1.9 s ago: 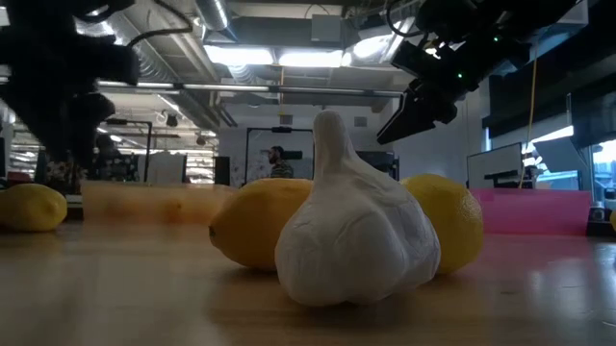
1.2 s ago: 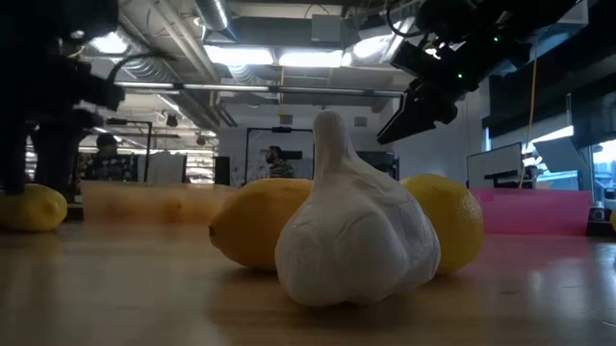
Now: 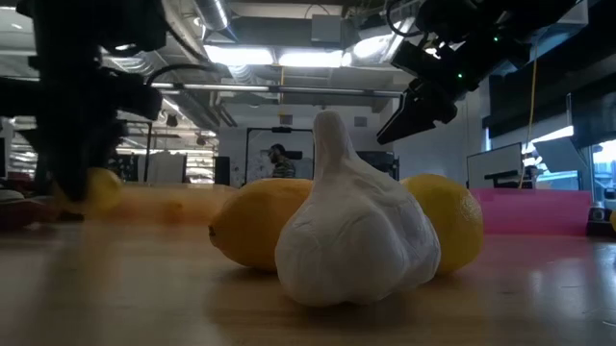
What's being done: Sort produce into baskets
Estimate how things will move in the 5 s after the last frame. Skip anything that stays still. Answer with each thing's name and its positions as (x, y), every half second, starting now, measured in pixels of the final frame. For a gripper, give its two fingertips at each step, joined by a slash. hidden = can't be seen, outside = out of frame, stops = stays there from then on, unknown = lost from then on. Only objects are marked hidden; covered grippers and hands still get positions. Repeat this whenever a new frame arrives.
yellow lemon: (89, 191) (131, 173) (161, 139) (168, 141) (157, 166) (153, 178) hidden hidden hidden hidden hidden
robot's left gripper: (96, 196)/(81, 199) (137, 179)/(130, 180) (171, 131)/(180, 135) (165, 141)/(179, 146) (149, 168)/(165, 174) (146, 178)/(164, 185) (160, 169)/(179, 176) (193, 142)/(210, 144) (209, 132)/(224, 123) (167, 136)/(173, 123) (66, 175)/(97, 173)

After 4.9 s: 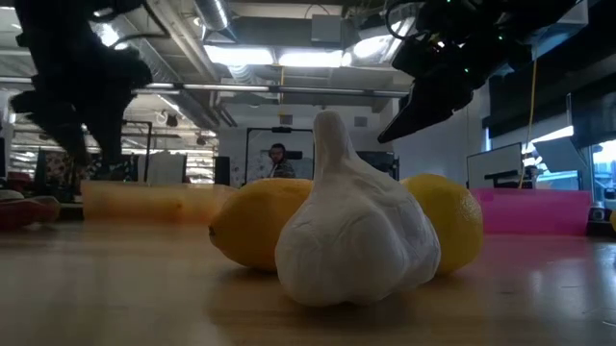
reddish sweet potato: (19, 213) (19, 213) (19, 213) (35, 213) (104, 171) (195, 118) (287, 65) (302, 56) (310, 49) (312, 49) (324, 48)
robot's left gripper: (83, 167)/(112, 163) (9, 188)/(43, 200) outside/(18, 220) (10, 218)/(21, 228) (105, 179)/(112, 183) (221, 144)/(226, 142) (291, 76)/(297, 68) (309, 70)/(315, 62) (314, 64)/(320, 56) stops
robot's right gripper: (384, 138)/(380, 141) (386, 135)/(380, 140) (387, 137)/(381, 141) (389, 139)/(383, 144) (389, 138)/(383, 144) (378, 122)/(372, 134) (361, 46)/(346, 72) (331, 22)/(320, 47) (327, 43)/(321, 64) (311, 27)/(307, 50) (308, 39)/(307, 46)

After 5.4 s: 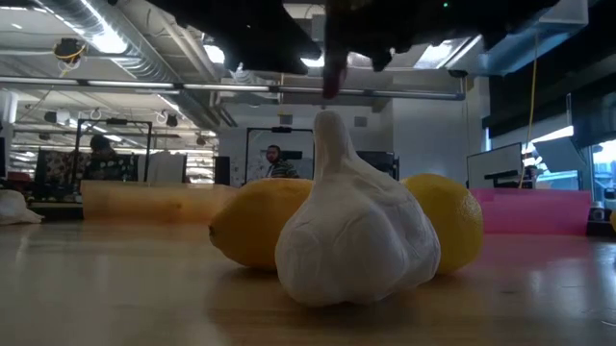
reddish sweet potato: (336, 46) (383, 96) (430, 147) (458, 177) hidden hidden hidden hidden hidden hidden hidden
robot's left gripper: (306, 69)/(317, 56) (275, 103)/(285, 94) (275, 104)/(285, 96) (275, 104)/(285, 95) (275, 103)/(285, 95) (272, 82)/(280, 71) (252, 63)/(255, 47) (178, 56)/(176, 35) (74, 99)/(83, 101) (45, 125)/(56, 138) (18, 149)/(27, 163)
robot's right gripper: (333, 34)/(331, 43) (411, 107)/(413, 107) (447, 167)/(452, 165) (459, 195)/(466, 195) (452, 187)/(466, 184) (436, 149)/(448, 155) (402, 105)/(402, 118) (410, 93)/(402, 109) (413, 98)/(405, 112) (419, 105)/(410, 118) (419, 105)/(410, 118)

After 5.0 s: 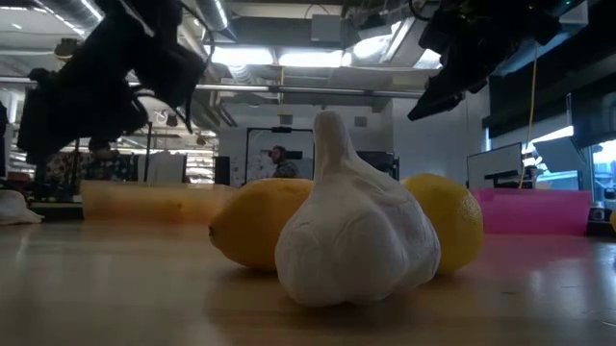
robot's left gripper: (18, 149)/(27, 163) (11, 168)/(21, 185) outside/(5, 198) outside outside outside (41, 198)/(41, 198) (45, 185)/(43, 191) (31, 178)/(37, 194) outside/(2, 210) (13, 198)/(13, 201)

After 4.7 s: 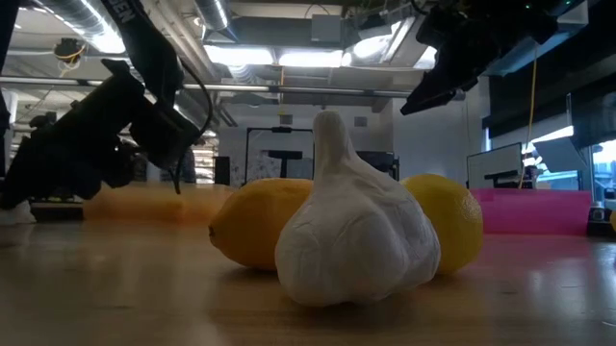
white garlic bulb: (13, 209) (25, 208) (20, 208) stops
robot's left gripper: (1, 200)/(2, 206) (39, 192)/(39, 195) (102, 169)/(102, 169) (85, 165)/(103, 172) (70, 174)/(87, 188) (179, 183)/(197, 188) (226, 175)/(241, 177) (227, 197)/(242, 198) (233, 193)/(247, 195) stops
robot's right gripper: (408, 102)/(402, 112) (417, 109)/(410, 121) (420, 114)/(414, 124) (431, 122)/(423, 132) (438, 138)/(432, 140) (414, 126)/(415, 130) (364, 137)/(373, 138) (352, 178)/(365, 176) (357, 209)/(371, 204) (361, 219)/(370, 215) (356, 180)/(360, 179)

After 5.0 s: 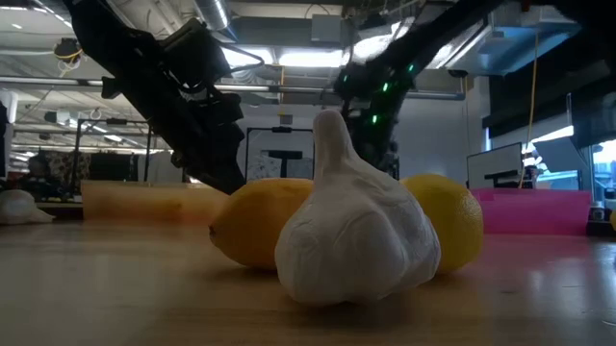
reddish sweet potato: hidden (432, 138) (470, 178) hidden hidden hidden hidden hidden hidden hidden hidden
robot's left gripper: (234, 192)/(247, 194) (234, 192)/(247, 194) (233, 193)/(248, 194) (237, 191)/(253, 189) (239, 189)/(253, 188) (248, 184)/(262, 180) (251, 142)/(260, 137) (134, 142)/(148, 147) (78, 159)/(95, 176) (69, 173)/(78, 192) (40, 194)/(50, 213)
robot's right gripper: (356, 180)/(360, 179) (429, 142)/(433, 142) (464, 185)/(470, 184) (473, 206)/(480, 204) (466, 202)/(479, 201) (450, 170)/(462, 172) (422, 146)/(431, 155) (409, 126)/(417, 141) (409, 124)/(419, 143) stops

